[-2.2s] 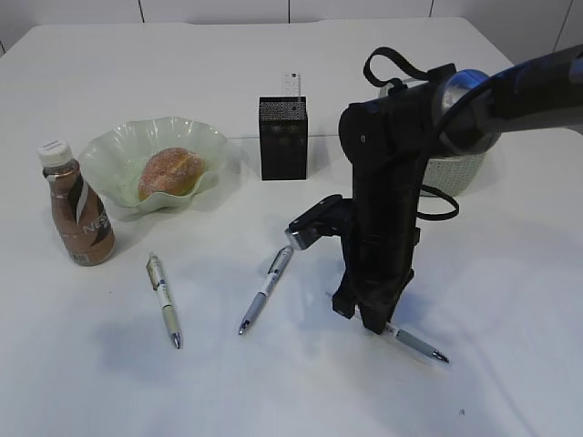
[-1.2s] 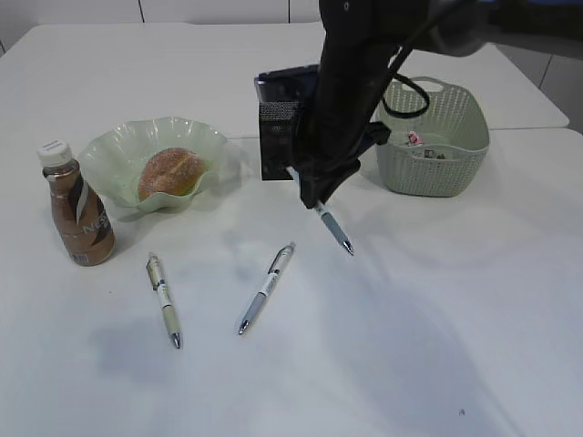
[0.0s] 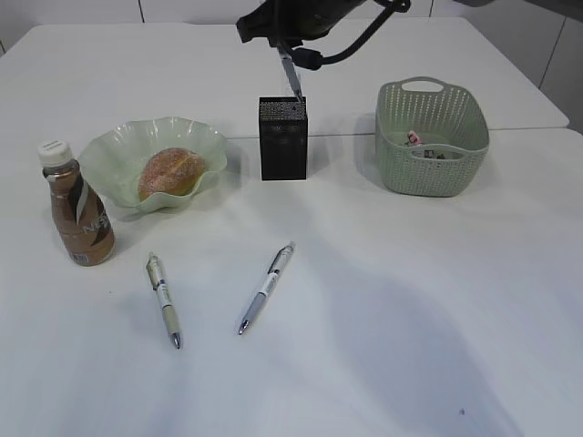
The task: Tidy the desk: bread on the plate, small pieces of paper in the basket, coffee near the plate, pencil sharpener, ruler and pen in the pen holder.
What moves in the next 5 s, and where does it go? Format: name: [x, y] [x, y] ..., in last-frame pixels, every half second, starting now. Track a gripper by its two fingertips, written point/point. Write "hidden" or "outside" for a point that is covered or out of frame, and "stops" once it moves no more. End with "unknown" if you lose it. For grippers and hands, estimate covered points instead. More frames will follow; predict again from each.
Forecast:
white pen with teal grip: [284, 55] [296, 44] [284, 37] [279, 53] [277, 67] [277, 95] [277, 125] [277, 130] stops
robot's right gripper: [274, 42]/[283, 39] [288, 32]/[296, 30] [280, 20]/[288, 17] [277, 50]/[285, 47] [275, 65]/[282, 63] [275, 74]/[293, 69] [278, 59]/[297, 55] [289, 41]/[308, 37] [309, 71]/[330, 68] [317, 133]/[340, 135] [328, 144]/[353, 145]

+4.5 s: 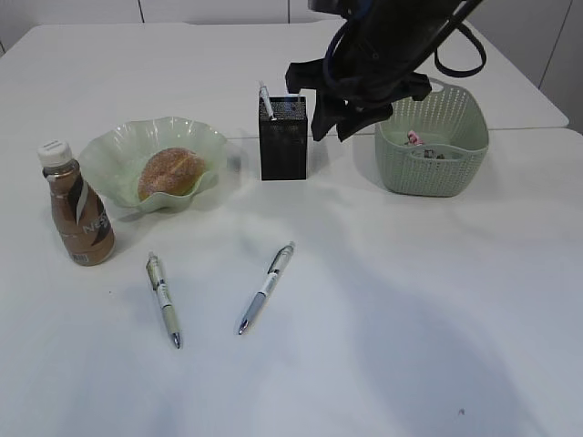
robot's right gripper: [317, 133]/[340, 134] [328, 144]/[353, 145] [296, 166]/[324, 168] [286, 183]/[314, 188] [264, 225]/[293, 231] [251, 248]/[280, 256] [272, 237]/[300, 246] [268, 239]/[295, 247] [257, 252]/[283, 259] [260, 255]/[285, 262] [258, 276]/[283, 282]

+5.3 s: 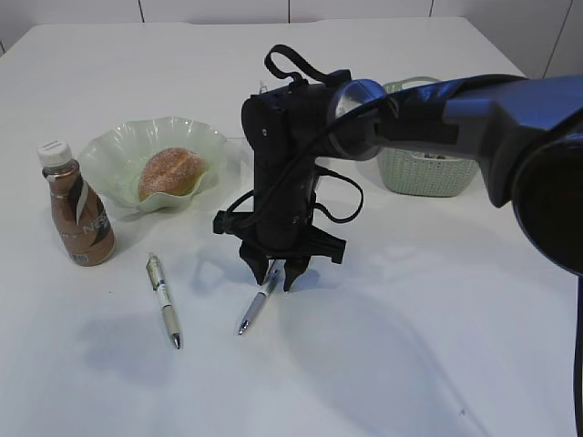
white pen with grey grip: [267, 288] [269, 289] [270, 290] [274, 291] [276, 291] [268, 268] [272, 195] [274, 112] [281, 71] [289, 46] [298, 22]
robot's right gripper: [259, 278]/[284, 284] [260, 286]/[285, 292] [259, 290]/[284, 297] [259, 290]/[284, 296] [268, 292]/[276, 294] [259, 270]/[268, 270] [257, 201]/[265, 198] [275, 101]/[284, 98] [262, 34]/[271, 31] outside [295, 11]/[302, 9]

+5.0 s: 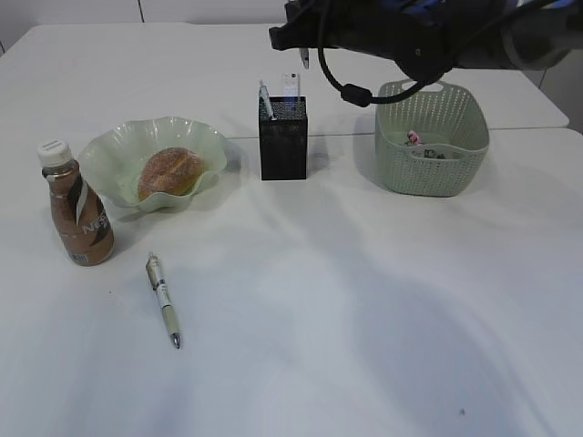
white pen with grey grip: [299, 20] [290, 23] [283, 30] [283, 43] [284, 57] [282, 111] [281, 130] [281, 130] hidden [281, 130] hidden
robot's right gripper: [297, 12]/[304, 9] [286, 2]/outside [281, 23]/[287, 21] [281, 57]/[288, 56] [283, 67]/[289, 65] [280, 78]/[296, 73] [288, 80]/[307, 75] [296, 68]/[317, 64] [238, 122]/[262, 119] [202, 172]/[231, 173] [158, 218]/[199, 218]

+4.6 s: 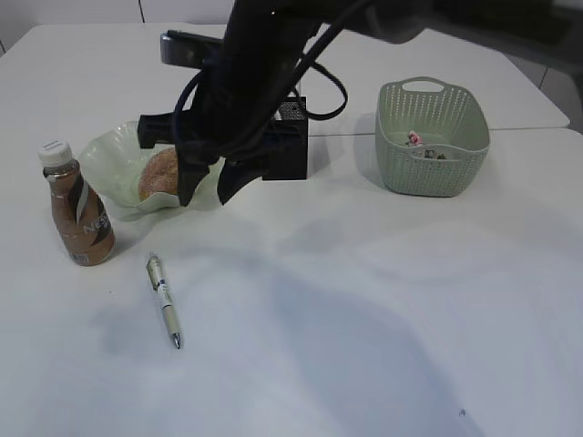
robot's right gripper: [180, 194]/[217, 194] [142, 216]/[184, 215] [116, 226]/[156, 222] [131, 238]/[167, 233] [127, 277]/[162, 270] [135, 281]/[170, 272] [141, 279]/[174, 270] [142, 279]/[175, 270] [143, 289]/[177, 280] [144, 290]/[178, 281] [151, 286]/[183, 276]

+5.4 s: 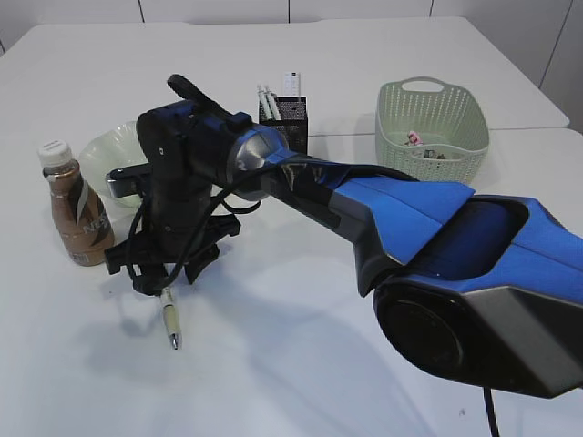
white pen with pale green grip: [167, 300] [169, 300] [172, 299] [175, 296] [176, 292] [171, 288] [178, 288] [193, 266] [192, 285] [183, 306] [176, 315]
robot's right gripper: [152, 286]/[184, 276] [158, 283]/[187, 273] [157, 284]/[181, 276] [163, 281]/[177, 277] [165, 279]/[174, 277] [157, 275]/[165, 273] [164, 276]/[173, 273] [175, 248]/[183, 245] [186, 208]/[193, 204] [201, 188]/[204, 186] [209, 220]/[211, 218]

